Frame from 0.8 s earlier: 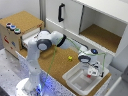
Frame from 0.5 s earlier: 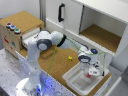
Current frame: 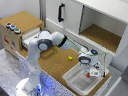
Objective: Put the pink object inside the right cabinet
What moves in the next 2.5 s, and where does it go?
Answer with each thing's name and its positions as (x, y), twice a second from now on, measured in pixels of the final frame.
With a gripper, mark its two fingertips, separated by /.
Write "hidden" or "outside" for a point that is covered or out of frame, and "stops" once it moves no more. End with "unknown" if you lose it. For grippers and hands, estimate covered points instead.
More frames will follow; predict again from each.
pink block: (87, 73) (87, 74) (88, 66) (89, 50) (89, 39) (93, 37)
gripper: (92, 74)/(87, 73) (92, 74)/(89, 74) (92, 66)/(89, 65) (91, 52)/(89, 50) (92, 39)/(90, 38) (97, 37)/(94, 35)

